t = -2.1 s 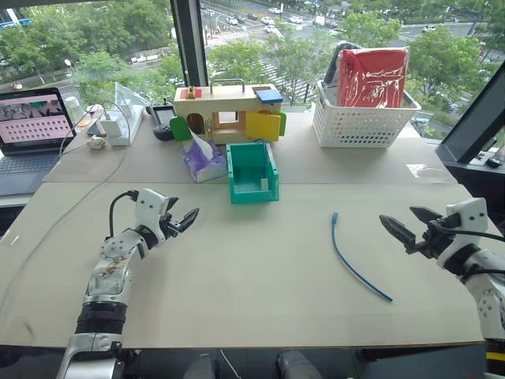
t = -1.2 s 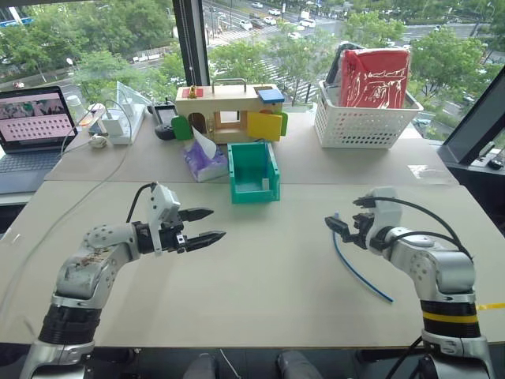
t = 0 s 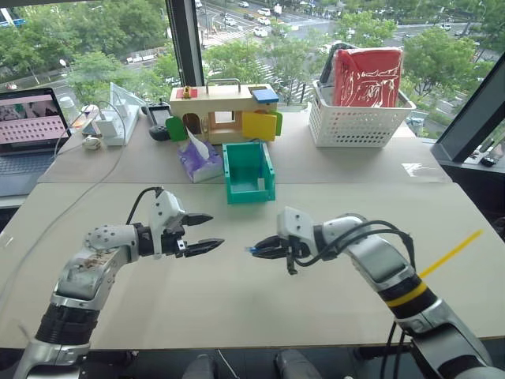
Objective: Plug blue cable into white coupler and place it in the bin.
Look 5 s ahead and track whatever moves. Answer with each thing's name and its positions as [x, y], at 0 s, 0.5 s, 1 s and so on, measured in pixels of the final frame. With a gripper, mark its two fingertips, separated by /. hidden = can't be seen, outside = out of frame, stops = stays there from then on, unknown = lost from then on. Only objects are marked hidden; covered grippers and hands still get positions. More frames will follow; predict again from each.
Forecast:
blue network cable: [295, 243] [287, 245] [290, 251] [290, 251] [296, 239] [309, 239] [318, 224] [315, 203] [314, 201] [330, 233] [325, 237]
left gripper: [213, 218]/[224, 241] [228, 232]/[236, 258] [246, 249]/[249, 277] [248, 255]/[251, 282] [259, 246]/[260, 257] [275, 244]/[276, 250] [283, 247]/[284, 254] [282, 233]/[283, 239] [282, 219]/[284, 225] [294, 242]/[296, 251] [294, 245]/[295, 252]
right gripper: [252, 254]/[253, 247] [255, 252]/[259, 234] [271, 252]/[278, 219] [288, 248]/[301, 217] [298, 265]/[311, 236] [288, 266]/[296, 253] [291, 250]/[294, 246] [293, 246]/[296, 242] [286, 246]/[288, 242] [289, 239]/[288, 231] [301, 240]/[298, 231]

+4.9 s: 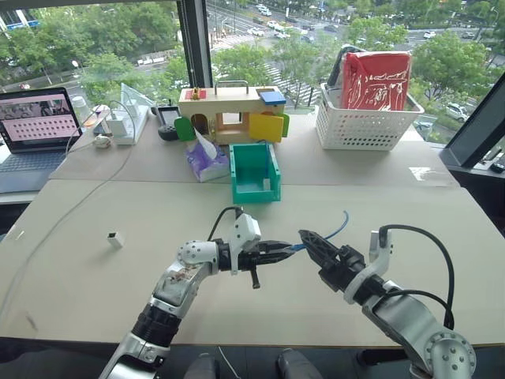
blue network cable: [325, 237] [324, 236] [338, 210] [356, 176] [353, 143] [349, 145] [345, 147] [345, 148] [368, 168] [392, 187] [399, 184]
white coupler: [115, 240] [115, 240] hidden hidden hidden hidden hidden [146, 228] [276, 235] [294, 251] [293, 256]
left gripper: [294, 245]/[295, 252] [294, 244]/[296, 251] [263, 224]/[270, 236] [223, 199]/[239, 218] [165, 187]/[189, 208] [152, 202]/[171, 215] [140, 216]/[154, 222] [154, 220]/[164, 221] [291, 234]/[295, 244] [308, 251]/[310, 261] [299, 245]/[306, 276]
right gripper: [301, 239]/[299, 231] [297, 242]/[296, 235] [308, 223]/[307, 217] [322, 200]/[320, 193] [324, 168]/[323, 162] [321, 171]/[319, 165] [318, 174]/[316, 168] [317, 177]/[316, 171] [332, 200]/[331, 194] [347, 216]/[348, 208] [353, 212]/[353, 205]

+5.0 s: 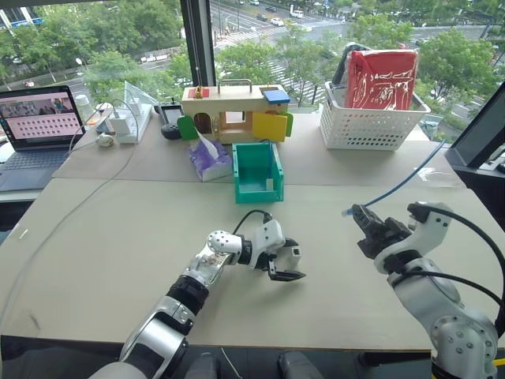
blue network cable: [399, 184] [401, 181] [357, 204] [342, 223] [342, 225] [342, 225] [337, 222] [328, 222] [327, 223] [320, 223] [328, 214]
left gripper: [299, 245]/[306, 276] [299, 249]/[305, 268] [304, 253]/[305, 265] [303, 253]/[307, 266] [302, 253]/[306, 266] [303, 253]/[306, 266] [302, 254]/[305, 266] [297, 255]/[301, 267] [298, 256]/[302, 268] [295, 257]/[300, 268] [283, 242]/[296, 259]
right gripper: [353, 212]/[353, 205] [353, 209]/[354, 202] [322, 236]/[322, 228] [311, 252]/[311, 245] [312, 251]/[312, 244] [312, 251]/[312, 244] [309, 251]/[309, 244] [303, 252]/[302, 245] [303, 252]/[303, 245] [300, 253]/[299, 246] [307, 243]/[306, 236]

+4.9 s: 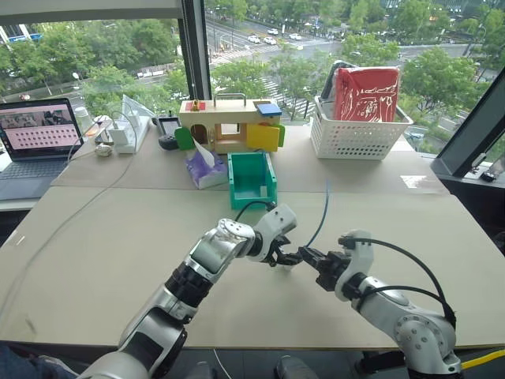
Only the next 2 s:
blue network cable: [319, 224] [364, 172] [275, 123] [244, 150] [246, 150]
white coupler: [289, 263] [324, 208] [258, 167] [249, 189] [252, 189]
left gripper: [290, 242]/[305, 257] [256, 245]/[264, 268] [230, 220]/[245, 238] [207, 213]/[227, 226] [181, 198]/[202, 210]
right gripper: [300, 253]/[299, 247] [337, 200]/[336, 193] [265, 154]/[265, 148] [261, 174]/[269, 166] [316, 205]/[338, 189]

